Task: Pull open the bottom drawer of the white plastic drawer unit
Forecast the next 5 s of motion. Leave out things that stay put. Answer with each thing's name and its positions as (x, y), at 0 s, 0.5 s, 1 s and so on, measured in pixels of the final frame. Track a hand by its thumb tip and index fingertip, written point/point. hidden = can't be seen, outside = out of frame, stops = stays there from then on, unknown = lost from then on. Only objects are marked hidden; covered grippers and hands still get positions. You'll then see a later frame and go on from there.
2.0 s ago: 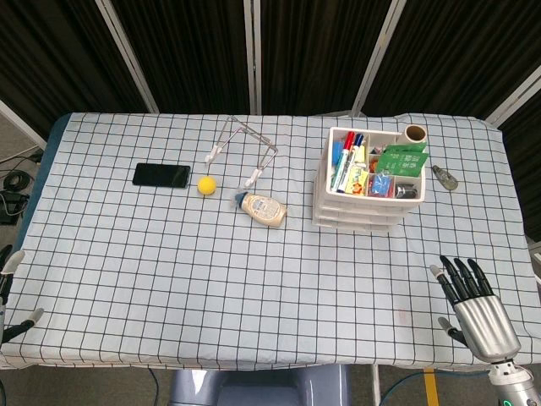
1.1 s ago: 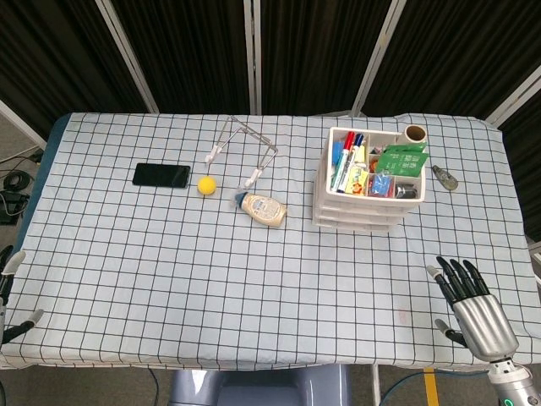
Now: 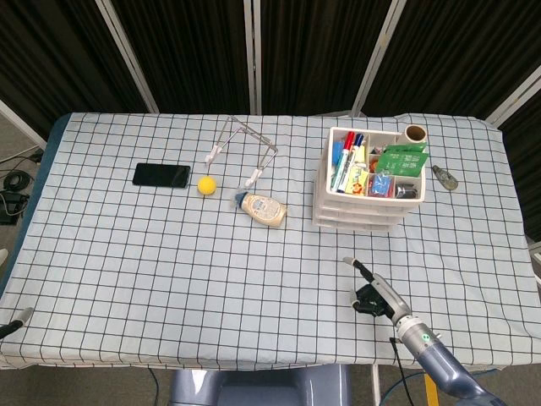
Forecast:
left robot hand: (31, 310)/(6, 250) (29, 310)/(2, 251) (32, 311)/(8, 253) (32, 311)/(8, 253) (34, 310)/(11, 252) (38, 310)/(17, 251) (39, 311)/(20, 251) (40, 312)/(22, 253) (41, 314)/(23, 255) stops
right robot hand: (353, 292)/(345, 259) (339, 270)/(335, 241) (342, 253)/(345, 229) (342, 250)/(346, 228) (341, 247)/(346, 227) (340, 243)/(346, 226) (338, 244)/(340, 229) (335, 253)/(337, 237) (333, 265)/(331, 246) (335, 266)/(330, 234) (350, 276)/(350, 235)

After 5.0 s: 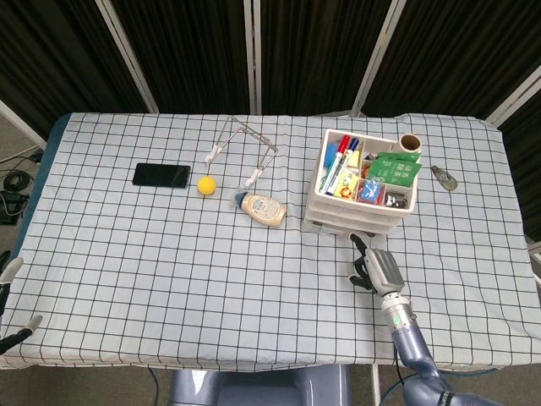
clear plastic drawer: (345, 211) (345, 211) (345, 211) (344, 214) (343, 225) (341, 235) (339, 244) (339, 249) stops
small white box: hidden hidden hidden hidden (342, 236) (340, 246) (338, 253) (339, 257) stops
dark staple remover: (369, 231) (369, 231) (369, 231) (368, 233) (365, 241) (364, 251) (363, 259) (363, 263) (363, 263) (363, 263) hidden
small white tape roll: hidden hidden hidden hidden (320, 229) (318, 240) (316, 247) (317, 252) stops
small green square item: (317, 223) (317, 223) (317, 223) (317, 226) (315, 239) (312, 249) (311, 257) (312, 263) stops
right robot hand: (350, 276)/(350, 235) (354, 264)/(357, 232) (358, 263)/(359, 230) (357, 262)/(358, 234) (356, 267)/(354, 245) (355, 277)/(351, 255) (355, 288)/(350, 264) (353, 299)/(349, 267) (344, 301)/(341, 265) (338, 293)/(332, 251) (343, 272)/(341, 240)

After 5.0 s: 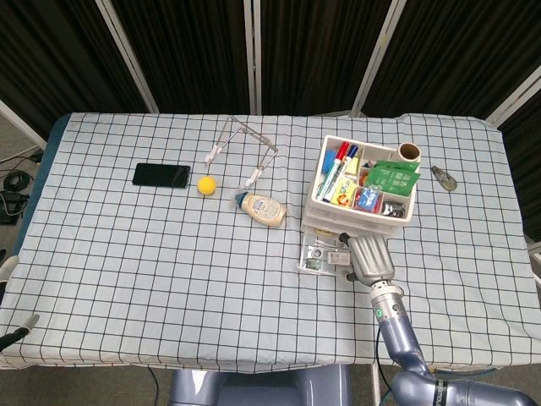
small white box: (339, 258) (339, 258) (339, 258) (339, 258) (338, 256) (336, 259) (335, 258) (338, 258) (348, 261) (379, 260) (425, 257)
right robot hand: (343, 272)/(341, 240) (348, 270)/(343, 241) (346, 269)/(340, 243) (345, 268)/(339, 245) (344, 267)/(338, 246) (343, 268)/(337, 247) (342, 266)/(337, 247) (345, 266)/(340, 249) (355, 269)/(351, 250) (384, 269)/(382, 249) (430, 267)/(432, 243)

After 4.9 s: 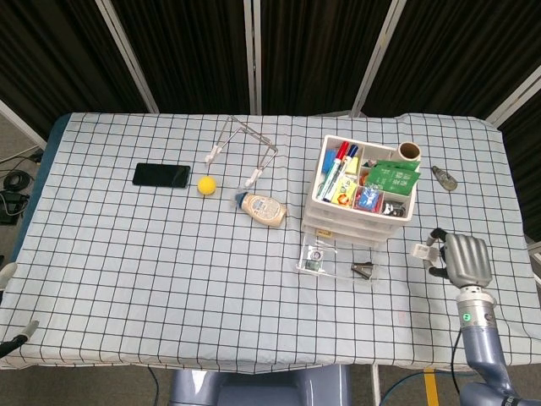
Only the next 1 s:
small white box: (425, 252) (425, 275) (425, 284)
right robot hand: (427, 265)/(429, 242) (441, 276)/(444, 246) (440, 280)/(445, 239)

